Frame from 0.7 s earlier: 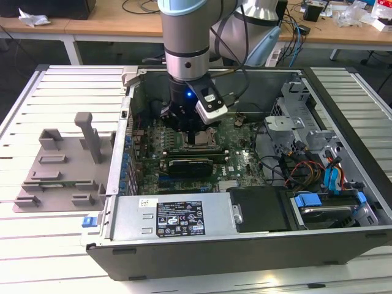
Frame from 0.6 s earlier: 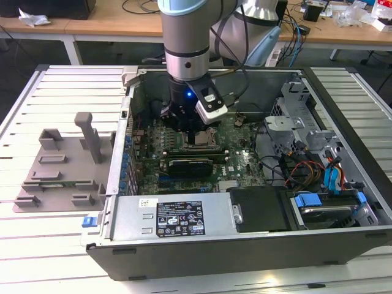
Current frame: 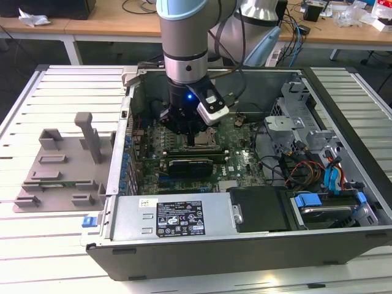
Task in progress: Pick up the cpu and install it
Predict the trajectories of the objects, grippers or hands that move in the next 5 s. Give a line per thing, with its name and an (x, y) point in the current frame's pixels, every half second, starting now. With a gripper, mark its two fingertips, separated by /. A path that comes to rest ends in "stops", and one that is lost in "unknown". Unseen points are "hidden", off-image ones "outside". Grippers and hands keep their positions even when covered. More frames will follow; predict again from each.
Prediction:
gripper: (191, 144)/(191, 144) (191, 145)/(191, 145) (187, 148)/(186, 148) stops

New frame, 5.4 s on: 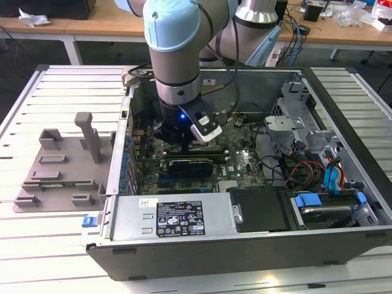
gripper: (186, 150)/(186, 150) (186, 150)/(186, 150) (186, 149)/(186, 149) (186, 148)/(186, 148) (185, 148)/(185, 148) (184, 148)/(183, 148) (183, 148)/(183, 148) (183, 147)/(183, 147) (183, 142)/(183, 142) (188, 142)/(187, 142) (201, 142)/(201, 142)

